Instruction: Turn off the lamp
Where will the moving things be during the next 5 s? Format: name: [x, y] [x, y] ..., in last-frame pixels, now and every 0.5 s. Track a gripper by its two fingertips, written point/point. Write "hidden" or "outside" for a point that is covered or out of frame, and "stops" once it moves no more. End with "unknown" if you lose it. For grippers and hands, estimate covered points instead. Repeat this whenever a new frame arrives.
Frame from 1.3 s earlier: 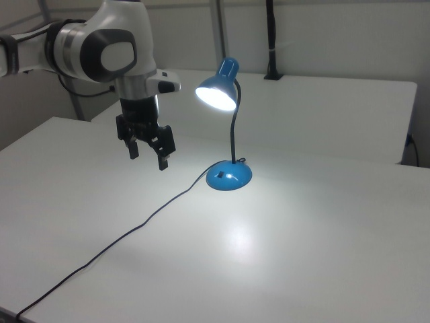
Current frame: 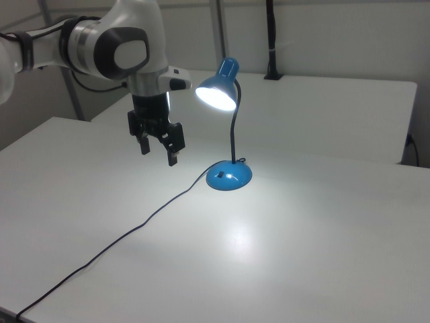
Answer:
gripper: [173, 164]/[148, 154] [184, 167]/[184, 167] [211, 163]/[211, 163] [220, 170]/[220, 170] [222, 170]/[222, 170] [222, 173]/[221, 173] [222, 181]/[222, 181] [223, 181]/[223, 181] [220, 177]/[219, 177] [216, 176]/[216, 176] [221, 170]/[221, 170]

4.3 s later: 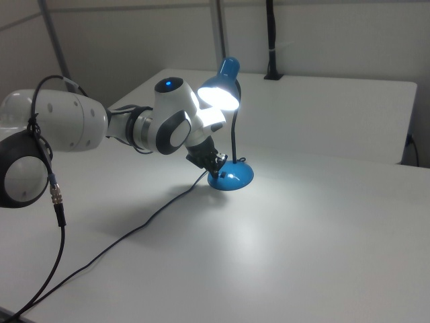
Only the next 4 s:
gripper: [216, 176]/[216, 176] [221, 170]/[220, 170] [221, 171]/[221, 171] [222, 174]/[222, 174] [221, 178]/[220, 178] [219, 182]/[219, 182] [219, 183]/[219, 183] [208, 188]/[206, 187] [191, 173]/[166, 168]

